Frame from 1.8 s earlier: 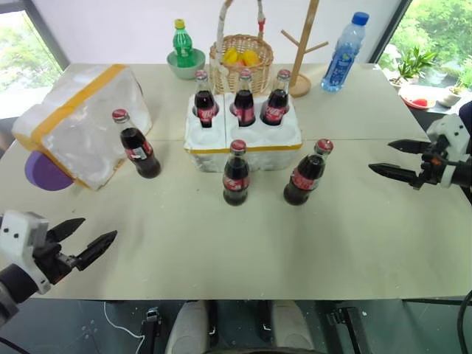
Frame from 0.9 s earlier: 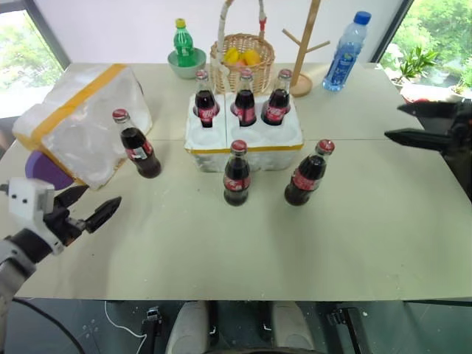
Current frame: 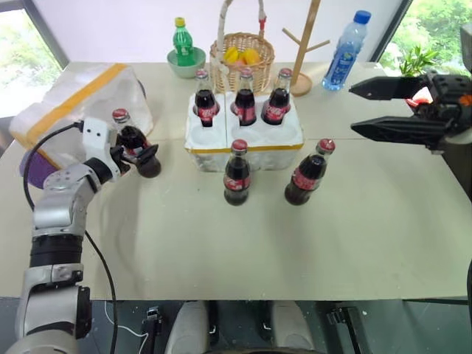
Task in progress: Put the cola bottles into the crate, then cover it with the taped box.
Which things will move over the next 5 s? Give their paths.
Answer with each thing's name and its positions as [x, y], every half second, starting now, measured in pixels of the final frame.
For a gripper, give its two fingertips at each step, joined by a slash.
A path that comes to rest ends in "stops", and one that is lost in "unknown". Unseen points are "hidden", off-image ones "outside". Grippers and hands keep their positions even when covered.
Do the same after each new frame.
glass cola bottle: [138, 145] [136, 161] [184, 88] [219, 100] [254, 112] [251, 121] stops
glass cola bottle: [237, 174] [237, 174] [237, 174] [237, 174] [237, 174] [237, 174] [237, 174] [237, 174] [226, 147] [213, 115] [211, 111]
left gripper: [133, 138]/[159, 145] [147, 160]/[162, 170] [198, 88]/[213, 103] [229, 103]/[243, 118] [260, 118]/[272, 133] [223, 91]/[234, 122] [230, 130]/[233, 165] [248, 159]/[254, 190] [238, 139]/[249, 162] [223, 111]/[235, 128] [221, 108]/[231, 126]
right gripper: [349, 90]/[350, 127] [347, 92]/[346, 128] [344, 99]/[339, 134] [347, 104]/[337, 138] [350, 109]/[336, 141] [350, 105]/[337, 137] [349, 100]/[337, 131] [348, 99]/[335, 130] [349, 96]/[336, 126] [347, 93]/[333, 123] [346, 95]/[331, 124]

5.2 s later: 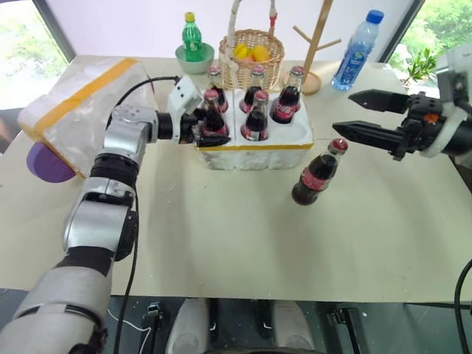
glass cola bottle: [310, 174] [310, 174] [310, 174] [316, 162] [314, 121] [293, 121] [284, 121] [284, 121] [284, 121] [288, 121] [288, 121]
white foam box with yellow tape: [85, 121] [85, 121] [85, 121] [85, 121] [85, 121] [85, 121] [85, 121] [85, 121] [85, 121] [88, 119] [173, 3]
left gripper: [221, 117]/[231, 139] [181, 104]/[184, 140] [209, 142]/[209, 178] [209, 134]/[211, 171] [198, 127]/[204, 163] [179, 118]/[191, 153] [54, 111]/[86, 145] [3, 156]/[32, 184] [50, 150]/[69, 177] [54, 157]/[61, 164] [108, 29]/[111, 33]
right gripper: [348, 97]/[332, 125] [405, 142]/[379, 159] [331, 178]/[307, 192] [307, 161]/[289, 170] [302, 115]/[283, 126] [296, 103]/[274, 119] [348, 72]/[324, 100] [309, 79]/[306, 119] [308, 94]/[300, 132] [320, 90]/[311, 128] [337, 103]/[327, 133]

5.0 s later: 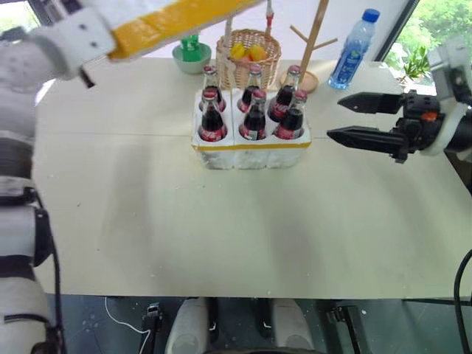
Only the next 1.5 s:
white foam box with yellow tape: [173, 3] [247, 42] [254, 70] [257, 96]
left gripper: [108, 29]/[111, 33] [166, 44]/[169, 48] [177, 63]/[180, 72] [184, 65]/[186, 83]
right gripper: [337, 103]/[327, 133] [354, 100]/[339, 126] [355, 98]/[339, 122] [353, 99]/[337, 121]

